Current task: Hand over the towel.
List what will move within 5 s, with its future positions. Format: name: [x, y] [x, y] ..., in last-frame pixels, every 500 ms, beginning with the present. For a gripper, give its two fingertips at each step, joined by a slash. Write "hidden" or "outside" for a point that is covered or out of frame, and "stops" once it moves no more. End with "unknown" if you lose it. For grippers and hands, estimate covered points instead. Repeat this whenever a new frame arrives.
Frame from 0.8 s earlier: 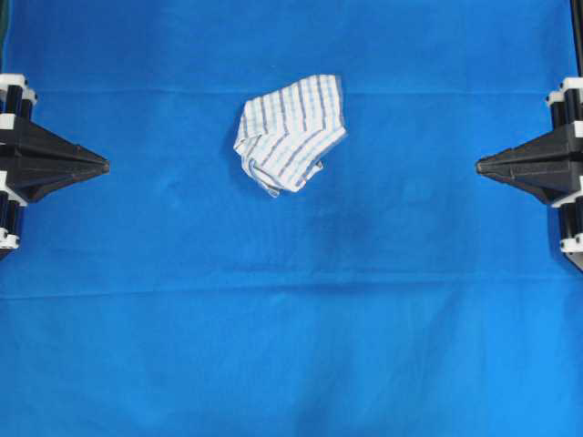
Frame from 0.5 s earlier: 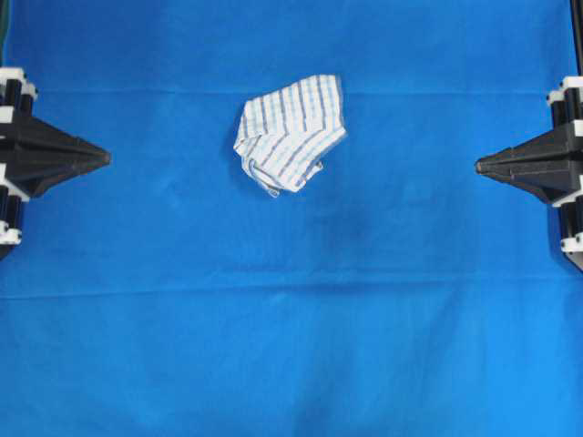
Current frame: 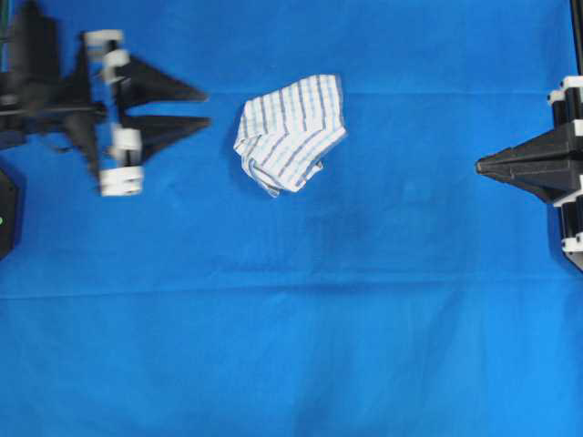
white towel with blue stripes: [291, 133] [291, 133] [293, 132] [295, 136] [297, 141] [280, 146] [271, 148] [270, 149] [268, 150] [264, 150] [261, 150]
robot's left gripper: [209, 88]/[214, 120] [291, 94]/[310, 150] [305, 110]/[324, 160] [305, 134]/[308, 141] [307, 113]/[309, 121] [256, 124]/[256, 135] [252, 125]/[253, 136] [253, 125]/[253, 136] [253, 125]/[253, 137] [253, 131]/[253, 142] [253, 131]/[253, 143]
robot's right gripper: [472, 189]/[469, 168] [462, 193]/[459, 172] [452, 198]/[450, 178] [452, 199]/[450, 178] [453, 198]/[450, 178] [453, 198]/[450, 178] [447, 197]/[444, 177] [347, 225]/[343, 149] [220, 221]/[225, 145] [213, 202]/[216, 170] [215, 201]/[216, 176]

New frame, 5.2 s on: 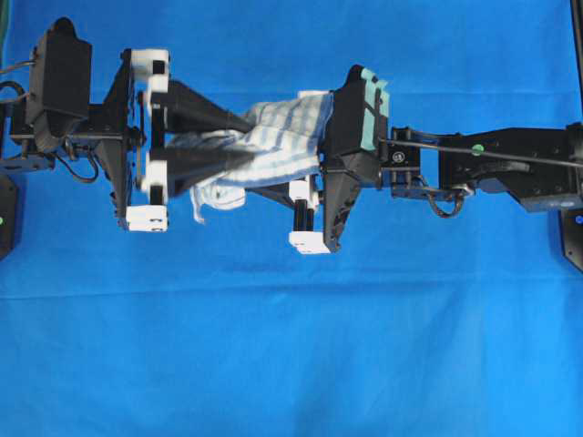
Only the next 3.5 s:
white towel with blue stripes: [259, 150] [246, 144] [272, 173] [274, 189] stops
robot's left gripper: [253, 122]/[253, 153] [216, 91]/[216, 176] [182, 82]/[180, 171] stops
robot's right gripper: [215, 200]/[216, 176] [223, 201]/[224, 176] [274, 224]/[276, 204] [284, 236]/[285, 219] [284, 237]/[286, 219] [284, 241]/[290, 181] [337, 203]/[337, 125] [370, 200]/[369, 119]

